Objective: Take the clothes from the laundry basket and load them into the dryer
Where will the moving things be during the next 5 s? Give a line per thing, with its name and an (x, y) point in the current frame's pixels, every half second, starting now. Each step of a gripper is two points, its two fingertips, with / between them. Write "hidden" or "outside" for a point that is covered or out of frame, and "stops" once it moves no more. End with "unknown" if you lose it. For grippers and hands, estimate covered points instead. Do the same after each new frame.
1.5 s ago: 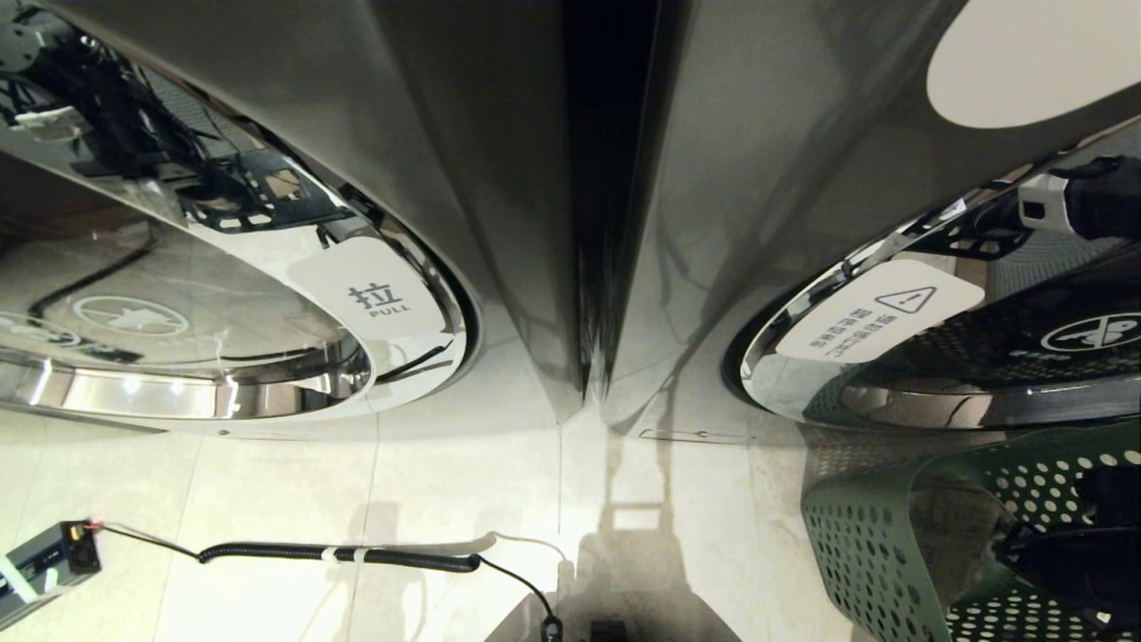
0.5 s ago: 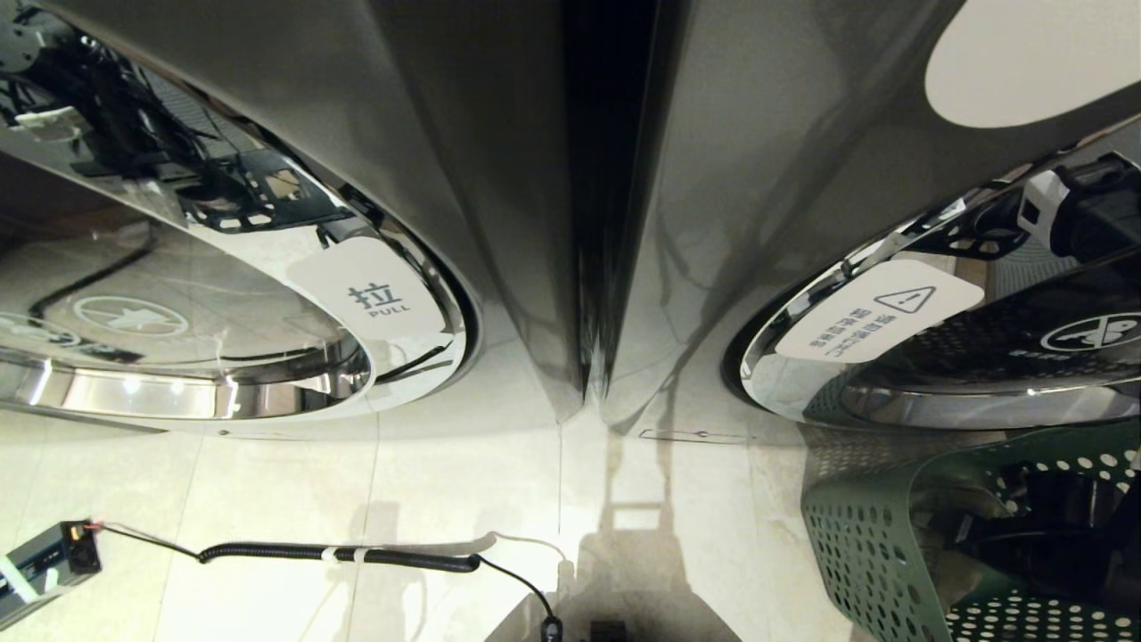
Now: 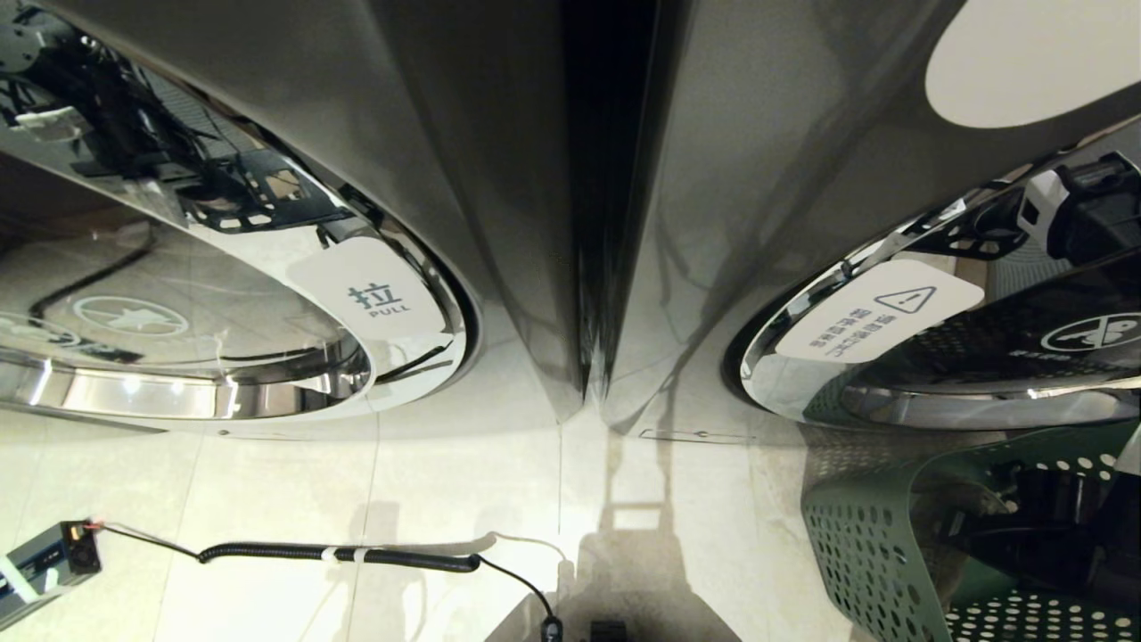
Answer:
grey-green jeans: (963, 531) (993, 536) (1023, 540) (1051, 541) (1072, 528) (1053, 545) (1040, 557) (1039, 558) (1038, 558) (1029, 557) (1020, 558)

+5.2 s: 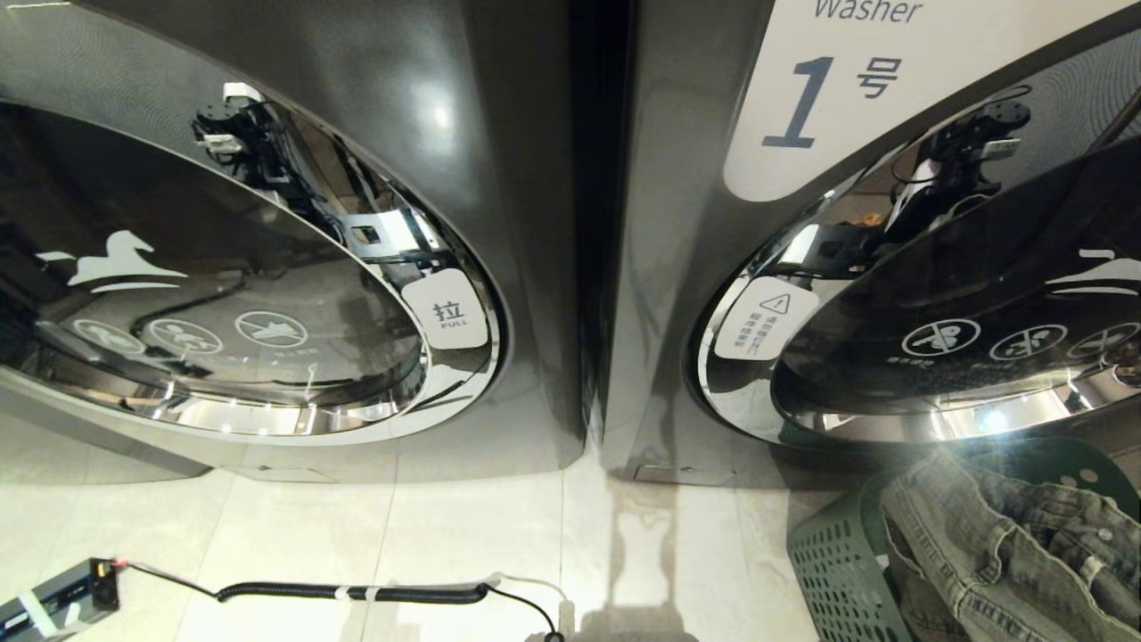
grey-green jeans: (1016, 558) (1016, 567) (1016, 577) (1015, 582) (1017, 589) (1023, 596) (1027, 600) stops

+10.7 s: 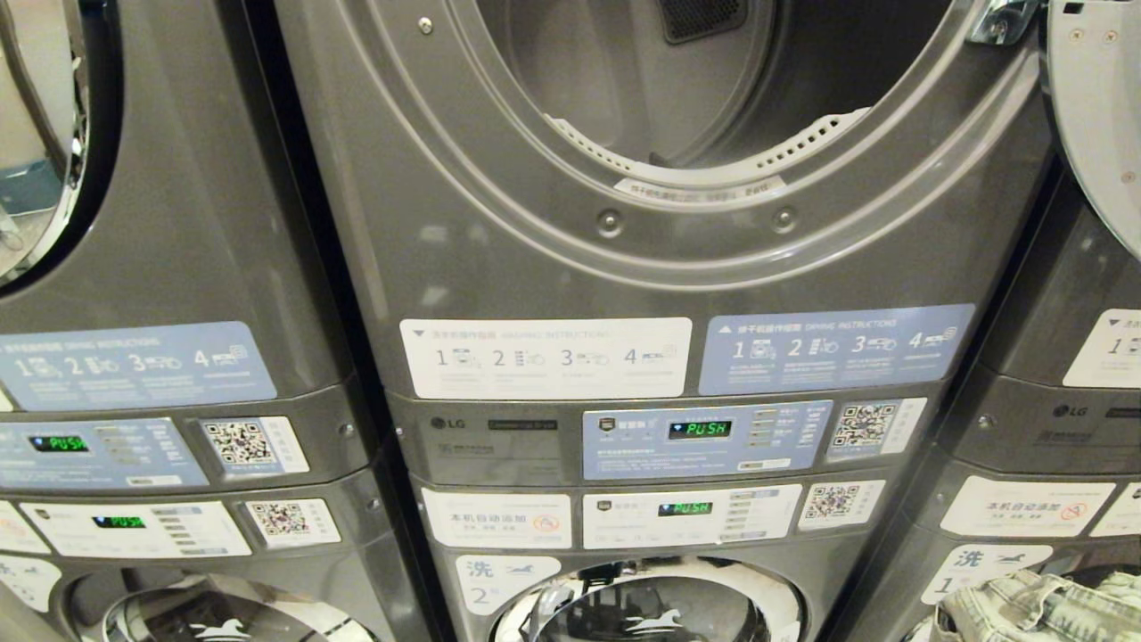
grey-green jeans: (1045, 615) (1045, 615) (1045, 615) (1045, 615) (1045, 615) (1045, 615) (1057, 620) (1071, 625) hidden hidden (1065, 341)

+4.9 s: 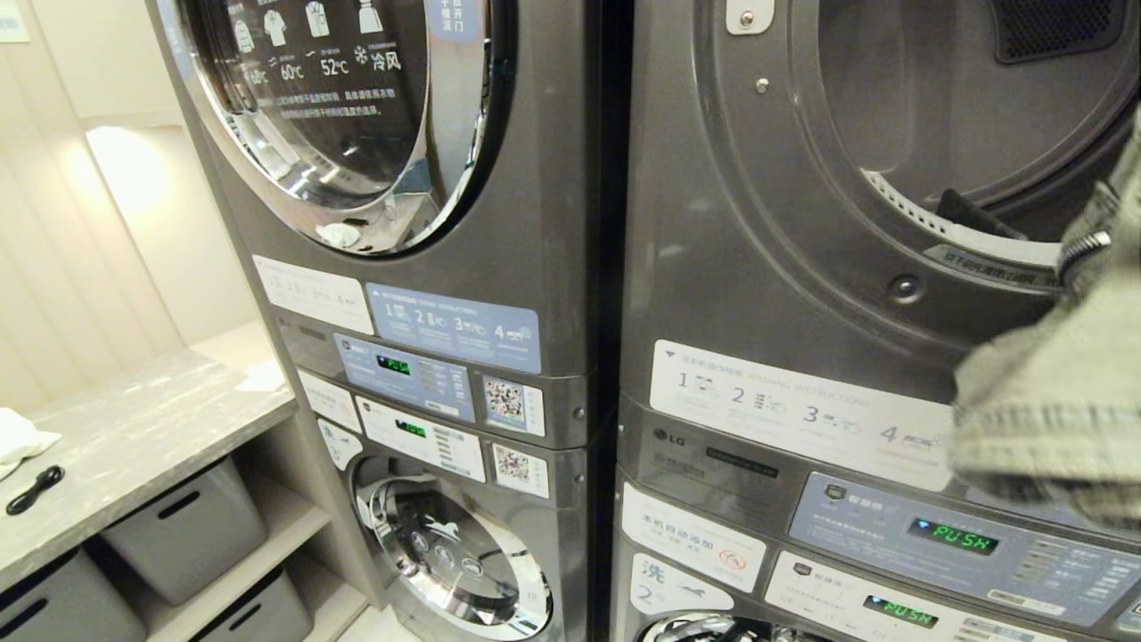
grey-green jeans: (1073, 374) (1041, 250) (1011, 145) (1003, 161) (1004, 181) (980, 203) (975, 203) (972, 203) (972, 203) (972, 203) (920, 199)
right gripper: outside outside outside outside (989, 25)/(1003, 29) (1023, 50)/(1007, 9) outside outside outside outside outside

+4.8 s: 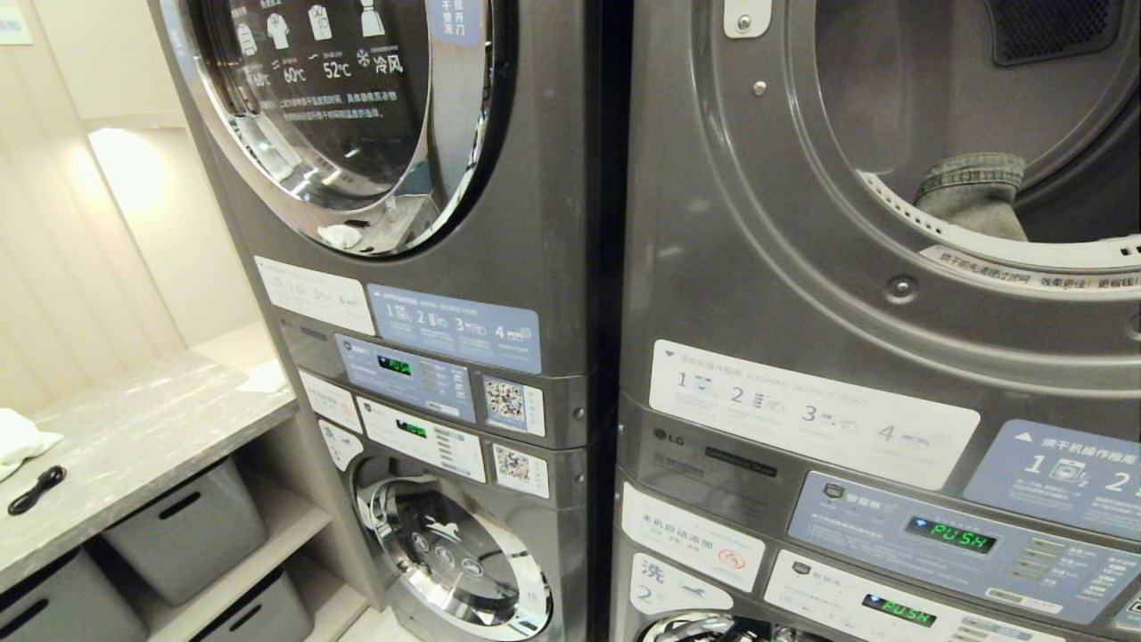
grey-green jeans: (972, 203) (838, 192) (656, 185) (610, 181) (583, 176) (565, 171) (512, 172) (460, 173) (400, 173) (334, 174) (301, 174)

